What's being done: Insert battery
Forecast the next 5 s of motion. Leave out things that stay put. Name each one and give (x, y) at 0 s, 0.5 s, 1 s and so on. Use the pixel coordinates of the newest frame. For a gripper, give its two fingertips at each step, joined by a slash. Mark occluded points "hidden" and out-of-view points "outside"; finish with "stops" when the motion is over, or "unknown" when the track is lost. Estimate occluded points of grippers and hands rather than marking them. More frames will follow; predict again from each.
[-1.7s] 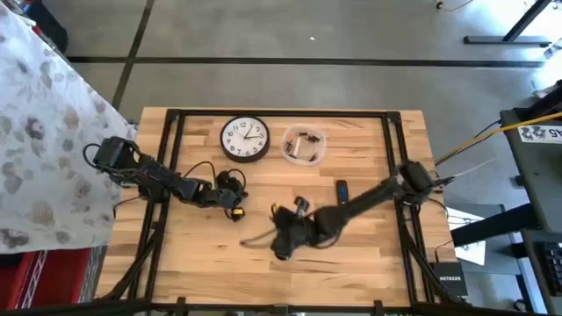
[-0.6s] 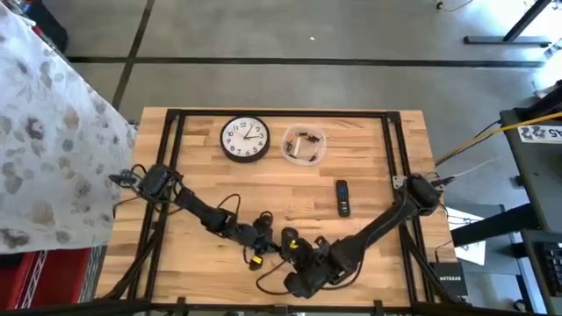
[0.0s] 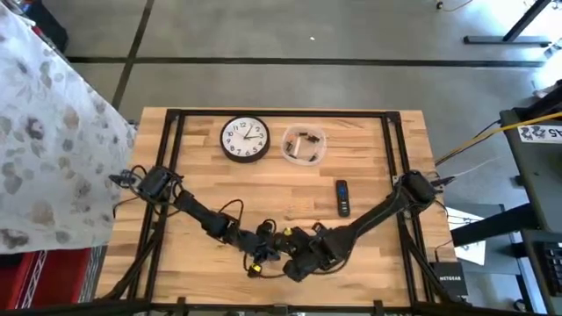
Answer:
left gripper: (278, 257)/(280, 248) (278, 257)/(280, 248) (278, 256)/(280, 248) (277, 257)/(280, 249) (270, 261)/(273, 252) (270, 255)/(273, 246) (273, 251)/(277, 241) (273, 251)/(276, 242) (272, 251)/(275, 242) (272, 251)/(275, 242) (252, 243)/(255, 234)
right gripper: (271, 244)/(275, 236) (266, 240)/(269, 230) (263, 237)/(266, 228) (262, 236)/(266, 226) (266, 238)/(270, 227) (268, 239)/(273, 228) (268, 239)/(272, 228) (265, 236)/(269, 225) (259, 231)/(263, 220) (258, 229)/(263, 218) (264, 233)/(268, 222)

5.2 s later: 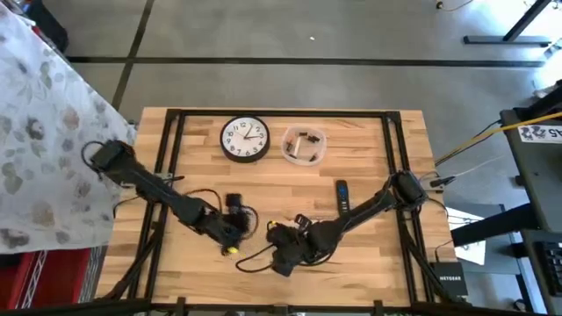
left gripper: (241, 239)/(245, 230) (225, 221)/(229, 213) (217, 216)/(220, 209) (213, 221)/(217, 214) (216, 220)/(220, 213) (217, 208)/(219, 201) (223, 190)/(224, 183) (225, 193)/(227, 186) (229, 181)/(230, 174) (226, 184)/(228, 177) (221, 200)/(223, 193)
right gripper: (267, 235)/(270, 225) (266, 234)/(270, 223) (265, 234)/(269, 223) (263, 234)/(268, 223) (258, 232)/(263, 218) (254, 229)/(259, 214) (253, 227)/(259, 212) (252, 226)/(257, 211) (250, 225)/(256, 209) (251, 226)/(257, 210) (239, 238)/(241, 228)

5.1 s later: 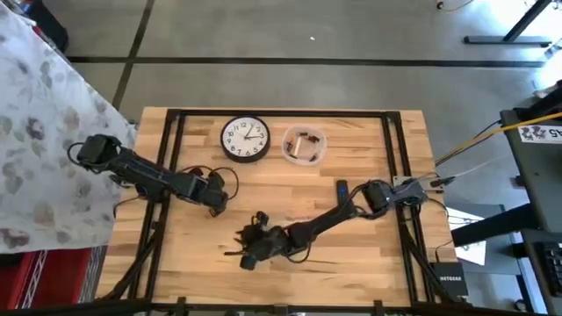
left gripper: (220, 204)/(222, 197) (213, 220)/(218, 213) (212, 234)/(217, 227) (208, 232)/(213, 225) (216, 231)/(220, 224) (222, 232)/(226, 225) (227, 234)/(230, 226) (222, 236)/(226, 228) (222, 237)/(226, 229) (227, 235)/(231, 227) (240, 231)/(245, 223)
right gripper: (235, 241)/(237, 232) (231, 233)/(235, 219) (230, 232)/(234, 219) (230, 231)/(234, 219) (232, 229)/(235, 217) (232, 229)/(236, 217) (233, 229)/(236, 217) (233, 228)/(236, 219) (234, 228)/(238, 220) (254, 230)/(259, 216) (267, 235)/(271, 224)

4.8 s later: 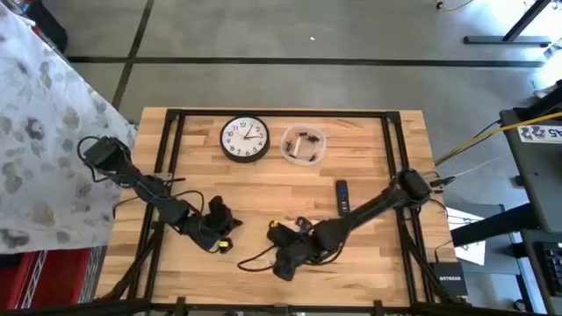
left gripper: (235, 231)/(241, 223) (246, 230)/(250, 224) (257, 230)/(260, 225) (261, 233)/(264, 229) (260, 238)/(262, 233) (258, 239)/(260, 233) (254, 243)/(256, 230) (257, 246)/(260, 233) (260, 249)/(263, 236) (262, 250)/(264, 240) (262, 251)/(264, 241)
right gripper: (268, 234)/(271, 224) (267, 235)/(271, 223) (266, 235)/(270, 223) (263, 236)/(268, 224) (260, 237)/(265, 225) (258, 237)/(264, 225) (259, 237)/(264, 225) (259, 237)/(264, 225) stops

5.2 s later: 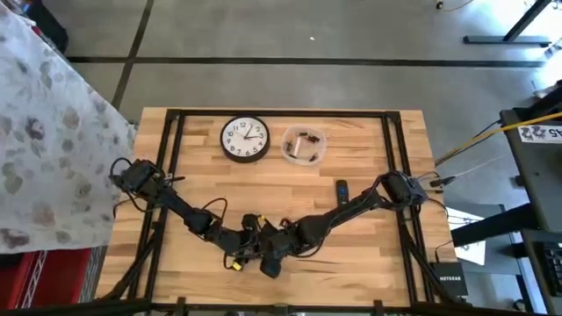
right gripper: (254, 236)/(258, 224) (256, 235)/(260, 223) (256, 235)/(260, 223) (252, 238)/(256, 226) (255, 235)/(259, 223) (254, 238)/(258, 226) (251, 243)/(256, 231) (251, 244)/(256, 232) (251, 243)/(255, 231) (249, 245)/(253, 233) (248, 248)/(251, 235)

